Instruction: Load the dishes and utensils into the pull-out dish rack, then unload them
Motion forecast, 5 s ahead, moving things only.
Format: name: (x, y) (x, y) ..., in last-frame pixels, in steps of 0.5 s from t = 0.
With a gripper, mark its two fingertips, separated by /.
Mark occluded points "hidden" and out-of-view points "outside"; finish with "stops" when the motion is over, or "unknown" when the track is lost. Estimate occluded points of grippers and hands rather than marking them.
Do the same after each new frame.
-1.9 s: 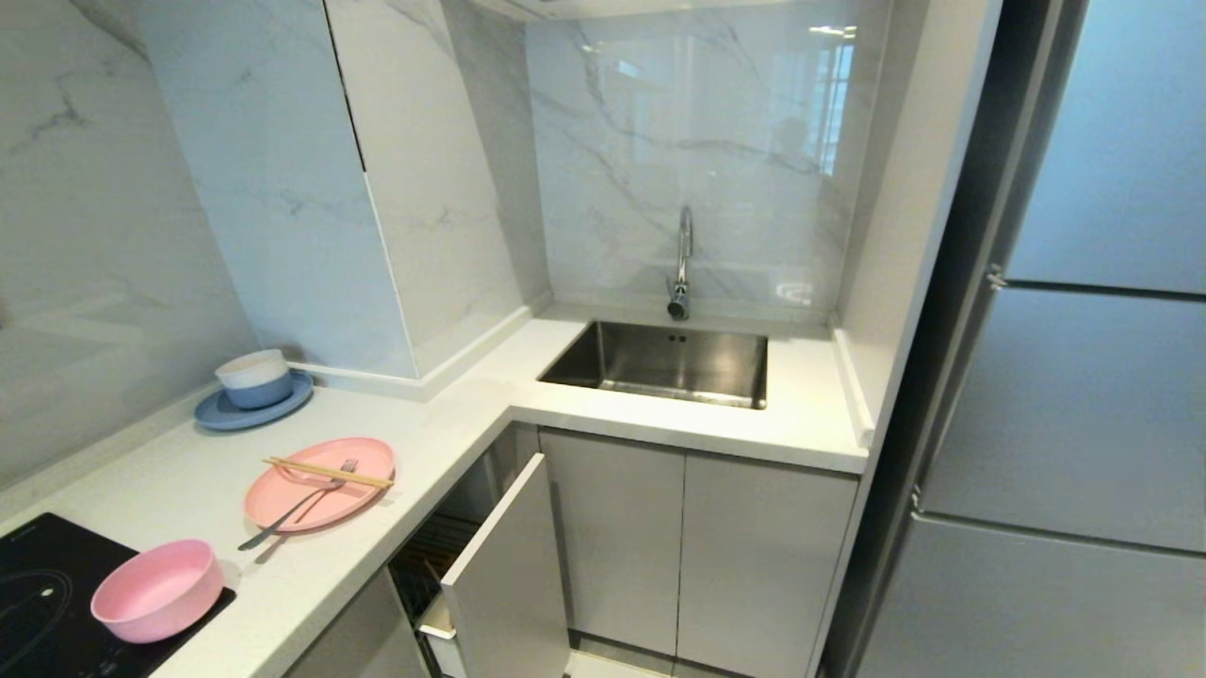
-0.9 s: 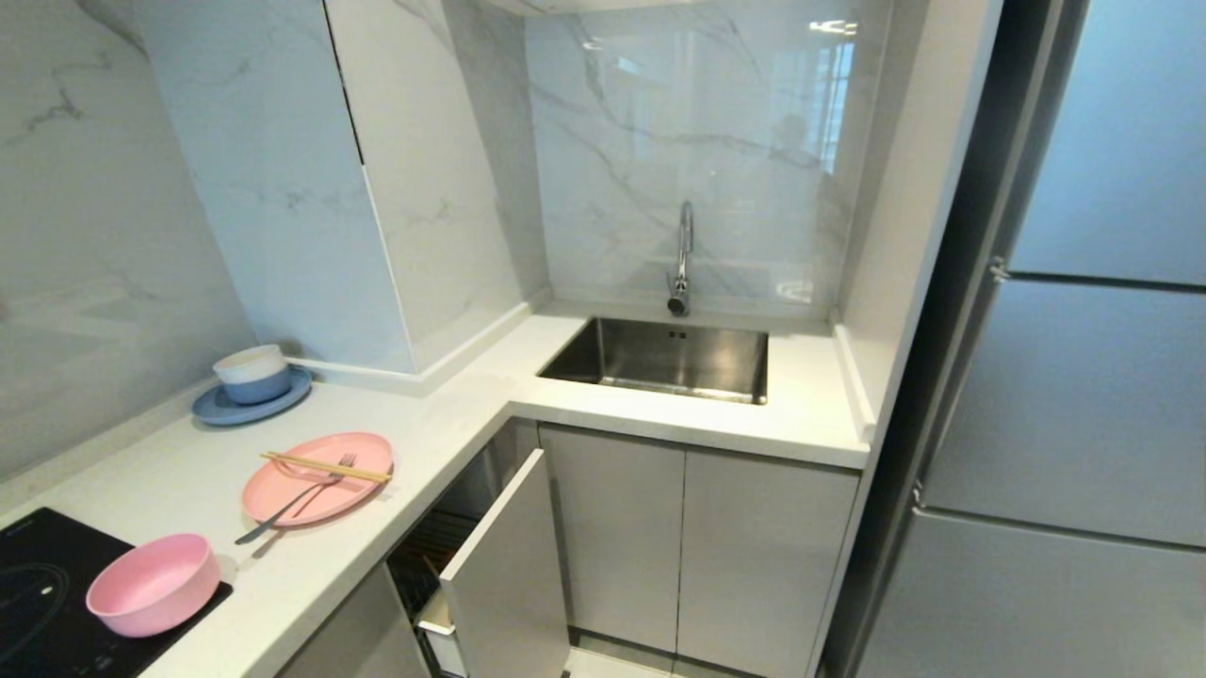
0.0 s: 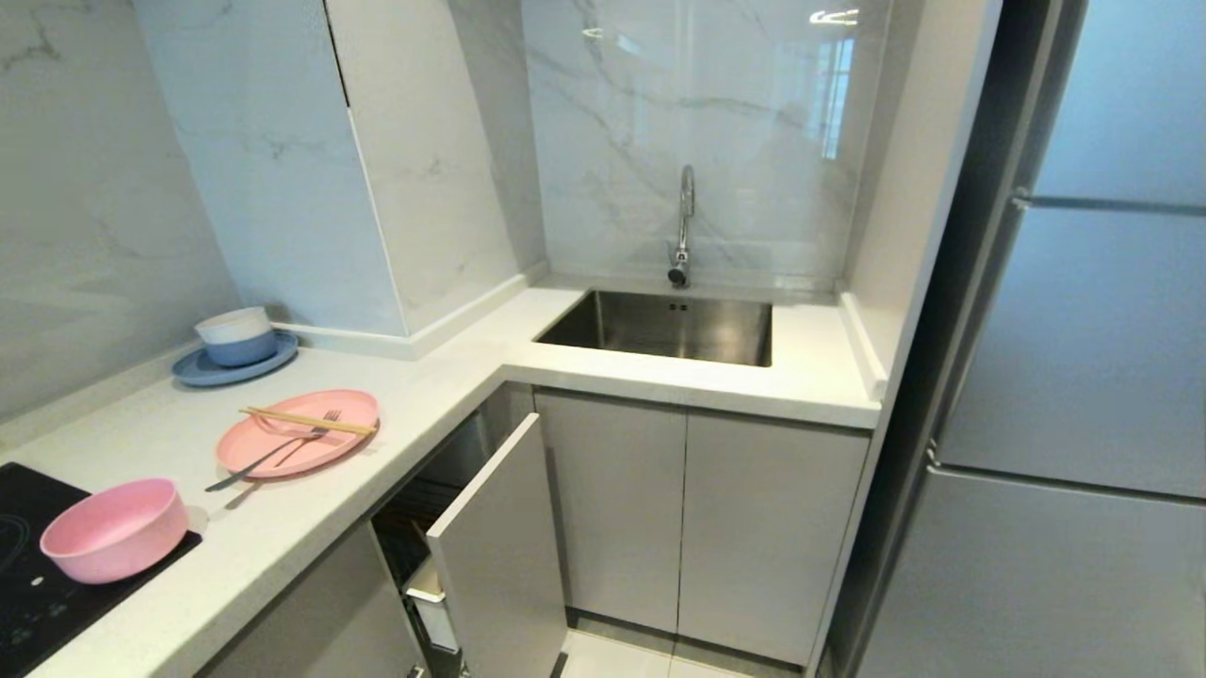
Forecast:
pull-out dish rack drawer: (473, 561) (467, 537) (459, 518) (454, 508) stops
pink bowl: (115, 529) (79, 474) (47, 414) (32, 386) stops
robot's left gripper: outside outside outside outside outside outside outside (351, 246)/(353, 246) (421, 332)/(422, 332) (425, 348)/(462, 355) (438, 372)/(493, 383)

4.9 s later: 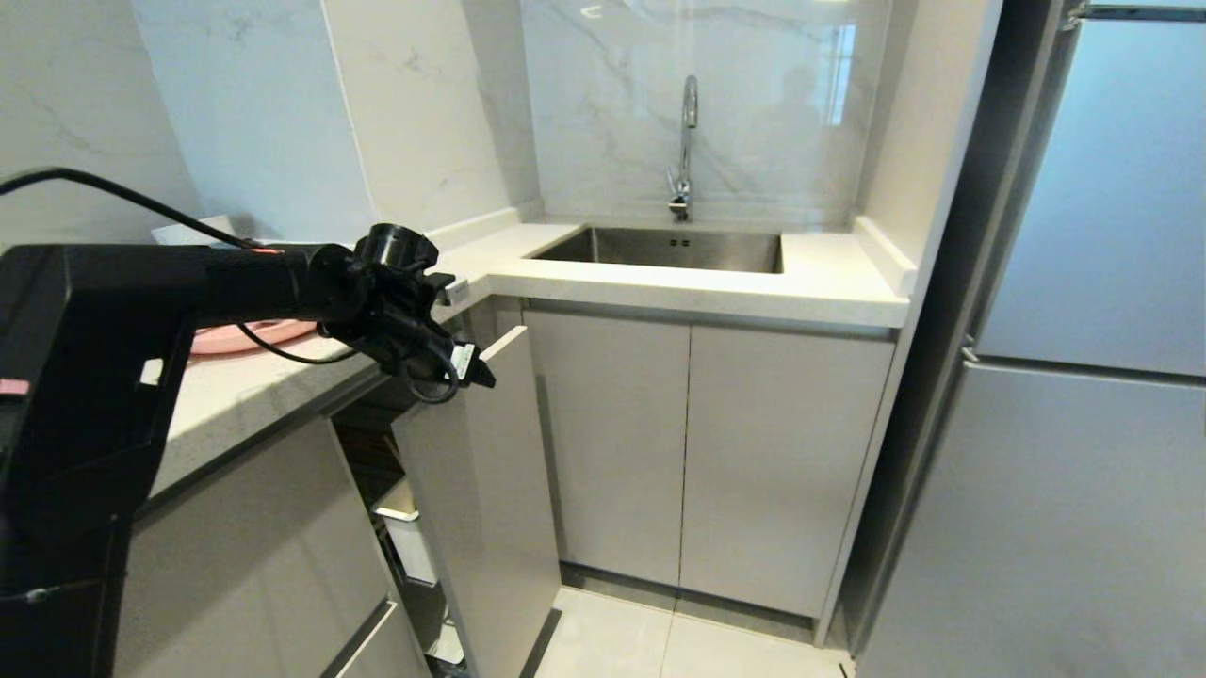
pull-out dish rack drawer: (454, 508) (458, 510) (464, 511) (482, 515) (500, 518) (515, 522) (529, 526) (539, 530) (549, 531) stops
robot's left gripper: (436, 369)/(489, 379) (449, 385)/(509, 396) (466, 389)/(530, 399) (497, 394)/(564, 402) (530, 404)/(600, 412) (567, 411)/(640, 422) (591, 418)/(665, 433) (616, 429)/(693, 447) (624, 432)/(702, 452) (610, 413)/(690, 431) (577, 360)/(669, 373)

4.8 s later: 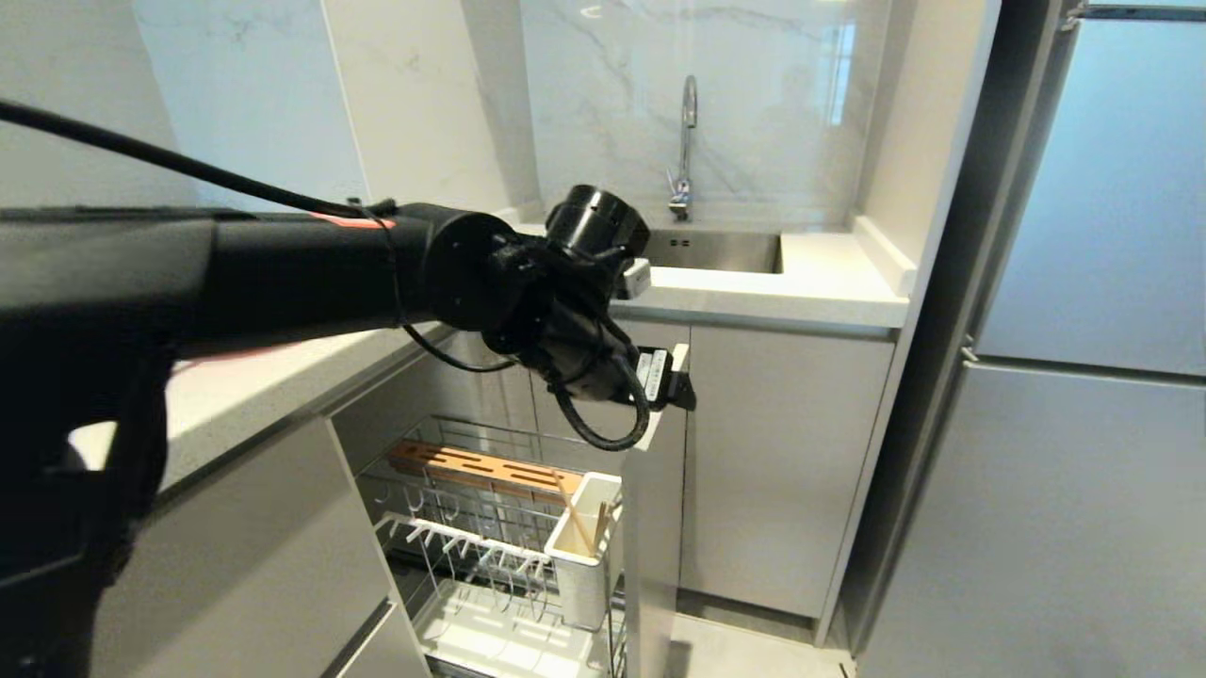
pull-out dish rack drawer: (550, 531) (550, 531) (550, 531) (550, 531) (550, 531) (550, 531) (550, 531) (550, 529) (549, 526) (541, 511) (530, 491)
robot's left gripper: (598, 382)/(685, 396) (520, 324)/(616, 335) (314, 275)/(316, 275) outside outside outside stops

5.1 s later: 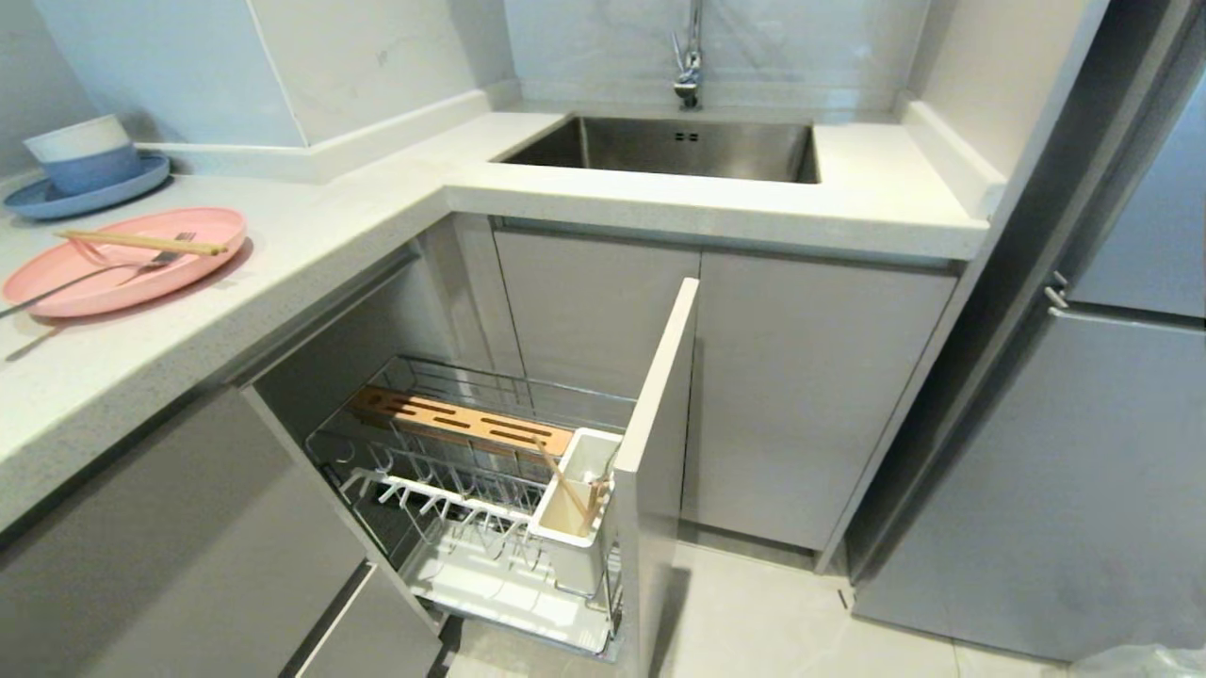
pull-out dish rack drawer: (530, 488) (517, 465) (502, 435) (485, 410) (476, 399) stops

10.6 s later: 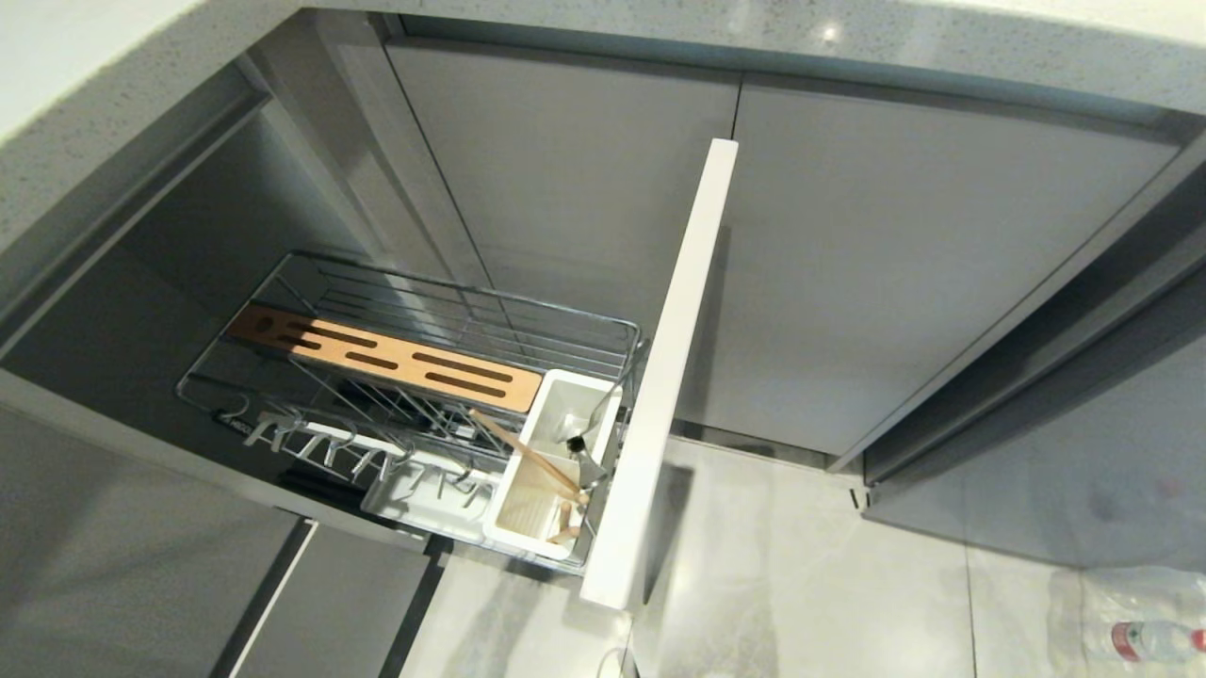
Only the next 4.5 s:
pink bowl: hidden hidden hidden hidden hidden (40, 105) (99, 54) (259, 113) (373, 177) (422, 202)
robot's left gripper: outside outside outside outside outside outside outside outside (327, 46)/(328, 41) (428, 151)/(429, 147)

